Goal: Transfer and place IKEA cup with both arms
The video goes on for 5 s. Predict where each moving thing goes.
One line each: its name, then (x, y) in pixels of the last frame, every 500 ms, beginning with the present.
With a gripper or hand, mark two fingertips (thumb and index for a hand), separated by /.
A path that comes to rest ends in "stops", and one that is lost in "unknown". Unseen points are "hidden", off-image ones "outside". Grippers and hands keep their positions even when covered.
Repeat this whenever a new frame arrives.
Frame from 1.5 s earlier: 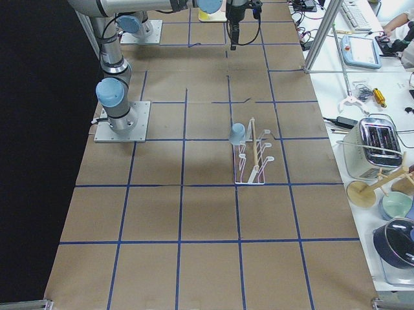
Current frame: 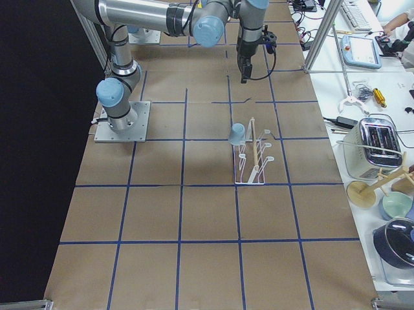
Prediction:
light blue cup: (237, 134) (237, 134) (237, 134) (237, 134) (237, 134) (236, 135) (237, 134) (239, 131) (240, 121) (235, 93) (228, 60)
person's hand: (389, 34)/(384, 35) outside outside outside outside outside outside (387, 36)/(393, 41) stops
robot's right gripper: (241, 68)/(244, 83) (243, 99)/(248, 116) (242, 115)/(247, 132) (235, 121)/(239, 137) (234, 123)/(238, 139) (236, 124)/(240, 139) (238, 128)/(241, 139) (242, 125)/(245, 136) (243, 114)/(246, 126) (241, 88)/(244, 101) (232, 43)/(231, 58)

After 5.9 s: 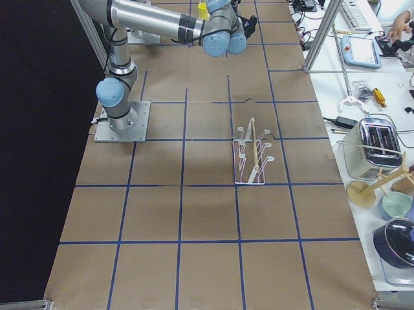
robot's right gripper: outside/(227, 10) outside/(224, 6) outside/(224, 7) outside/(224, 6) outside/(224, 6) outside/(224, 6) outside/(223, 6) outside/(223, 6) outside/(224, 7) outside/(226, 10) (231, 12)/(227, 32)

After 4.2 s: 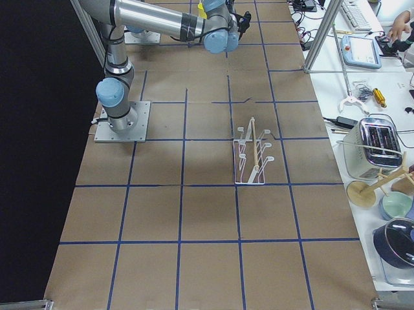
robot's left gripper: outside outside outside (217, 5)/(217, 4) (223, 6)/(223, 6) (226, 3)/(226, 4) (224, 3)/(224, 3) (222, 7)/(222, 8) (220, 9)/(220, 10) (220, 9)/(220, 11) (221, 5)/(222, 10)
robot's right gripper: outside/(224, 8) outside/(226, 18) (233, 18)/(230, 39) (235, 29)/(236, 49) (236, 40)/(239, 53) stops

